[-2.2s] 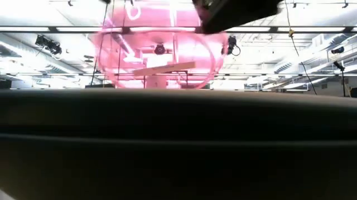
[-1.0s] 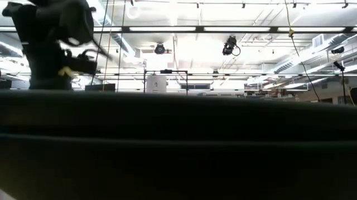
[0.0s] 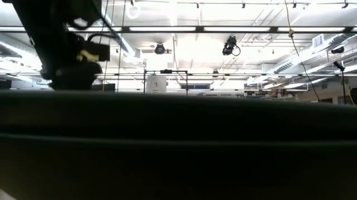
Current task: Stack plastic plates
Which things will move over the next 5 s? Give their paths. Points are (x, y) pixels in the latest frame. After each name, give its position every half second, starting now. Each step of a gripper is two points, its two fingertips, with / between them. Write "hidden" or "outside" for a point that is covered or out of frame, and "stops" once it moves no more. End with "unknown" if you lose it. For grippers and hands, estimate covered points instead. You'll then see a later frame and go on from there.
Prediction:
translucent green plate: hidden hidden hidden hidden hidden (176, 23) (189, 48) (202, 62) hidden hidden hidden
robot's left gripper: (84, 112)/(91, 115) (78, 127)/(87, 134) (70, 132)/(71, 133) (96, 69)/(96, 69) outside outside (82, 27)/(81, 27) (108, 48)/(96, 48) outside outside outside
robot's right gripper: outside outside outside outside (251, 21)/(245, 21) (266, 33)/(264, 35) (267, 55)/(264, 54) (259, 60)/(261, 59) (254, 93)/(260, 91) (250, 111)/(257, 108) (250, 113)/(257, 112)

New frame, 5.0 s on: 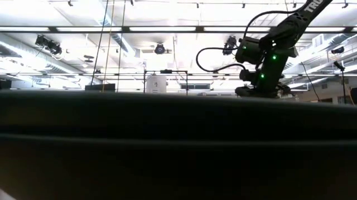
translucent blue plate: hidden hidden hidden hidden hidden hidden hidden hidden hidden (214, 80) (191, 55)
robot's left gripper: outside outside outside (127, 8)/outside (144, 19)/(142, 7) (154, 70)/(152, 66) (160, 104)/(157, 106) (162, 98)/(159, 101) (157, 76)/(152, 76) (137, 41)/(123, 30) outside
robot's right gripper: (250, 113)/(257, 112) (241, 113)/(251, 112) (238, 109)/(250, 108) (242, 116)/(252, 113) (243, 118)/(254, 117) (242, 130)/(252, 126) (249, 128)/(259, 126) (249, 129)/(253, 128) (232, 117)/(232, 117) (200, 24)/(200, 24) outside

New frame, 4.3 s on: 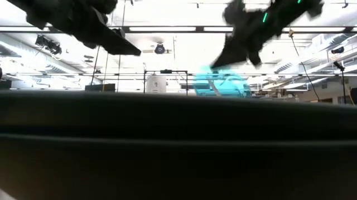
translucent blue plate: (222, 89) (199, 64) (179, 44) (204, 93) hidden hidden hidden hidden hidden hidden hidden
stack of opaque plates: (181, 149) (181, 149) (181, 149) (182, 149) (185, 149) (180, 147) (158, 146) (125, 144) (114, 143) stops
robot's left gripper: (140, 52)/(128, 45) outside outside outside (106, 26)/outside outside outside (99, 20)/outside (114, 95)/(109, 78) (116, 88)/(120, 74) (109, 75)/(111, 47)
robot's right gripper: (211, 68)/(211, 68) outside outside (250, 103)/(248, 102) (311, 140)/(251, 117) outside outside/(352, 135) (281, 136)/(237, 108) outside (211, 24)/(213, 25) (222, 47)/(223, 53)

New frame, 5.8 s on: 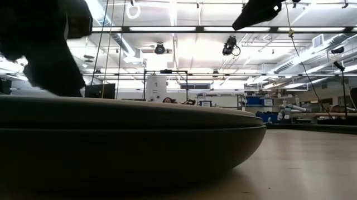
stack of opaque plates: (114, 143) (114, 142) (113, 138) (110, 132) (106, 125) (101, 119) (86, 64) (32, 28) hidden hidden hidden
robot's left gripper: (85, 102)/(86, 86) (88, 116)/(85, 106) (85, 122)/(82, 107) (79, 144)/(77, 135) (99, 132)/(100, 129) (118, 128)/(119, 127) (109, 88)/(110, 86) (75, 56)/(73, 53) outside outside outside
robot's right gripper: (244, 14)/(234, 30) (249, 15)/(237, 30) (244, 17)/(236, 33) outside/(233, 14) outside/(232, 13) outside/(234, 12) outside/(229, 16) outside/(212, 6) outside outside outside

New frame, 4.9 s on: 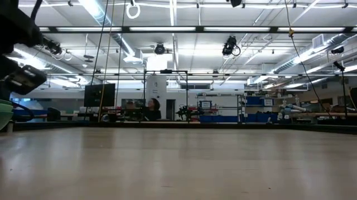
robot's left gripper: outside outside (53, 45)/(21, 24) (120, 35)/(111, 23) (119, 49)/(119, 46) (104, 31)/(104, 31) (90, 20)/(90, 20) (92, 42)/(92, 42) (90, 38)/(90, 38) (89, 46)/(89, 46) (89, 47)/(88, 47)
robot's right gripper: outside outside/(184, 6) (170, 15)/(178, 26) (182, 45)/(188, 51) (198, 60)/(201, 63) (233, 55)/(233, 58) (257, 47)/(257, 48) (266, 45)/(266, 45) (281, 39)/(280, 39) (277, 51)/(277, 51) (275, 52)/(275, 52)

